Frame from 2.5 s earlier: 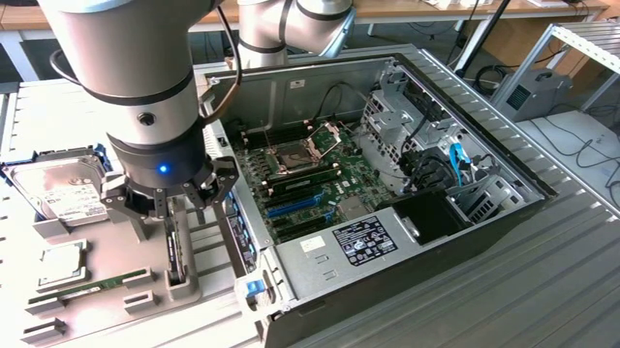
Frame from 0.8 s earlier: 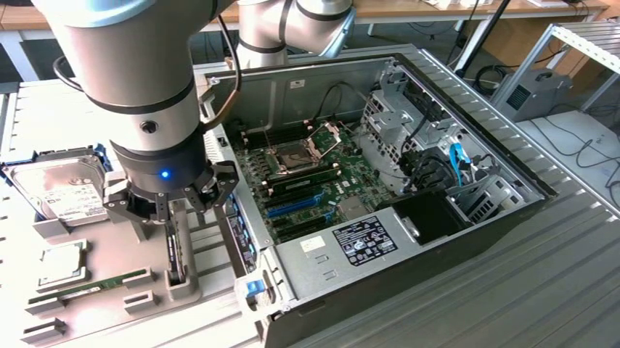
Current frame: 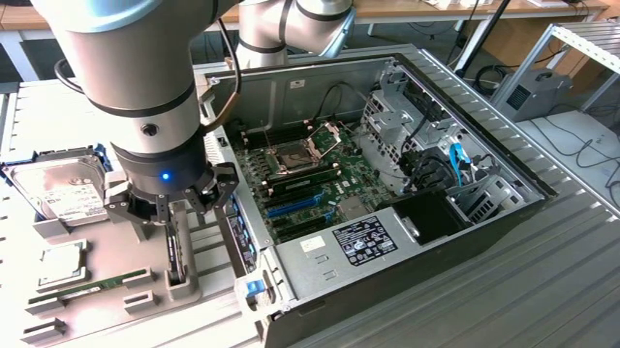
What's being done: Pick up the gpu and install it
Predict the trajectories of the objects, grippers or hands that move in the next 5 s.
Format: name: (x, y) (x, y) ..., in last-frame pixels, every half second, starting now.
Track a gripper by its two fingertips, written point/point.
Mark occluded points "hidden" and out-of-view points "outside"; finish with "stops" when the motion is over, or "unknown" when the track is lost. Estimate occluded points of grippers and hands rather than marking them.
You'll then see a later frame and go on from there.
robot gripper: (171, 232)/(202, 226) (171, 233)/(203, 227) (171, 234)/(203, 228) (172, 235)/(203, 229) (172, 235)/(203, 230) (172, 237)/(203, 230) (171, 238)/(201, 232) (168, 240)/(198, 234) (163, 242)/(193, 236) (160, 239)/(190, 232) (158, 234)/(188, 227)

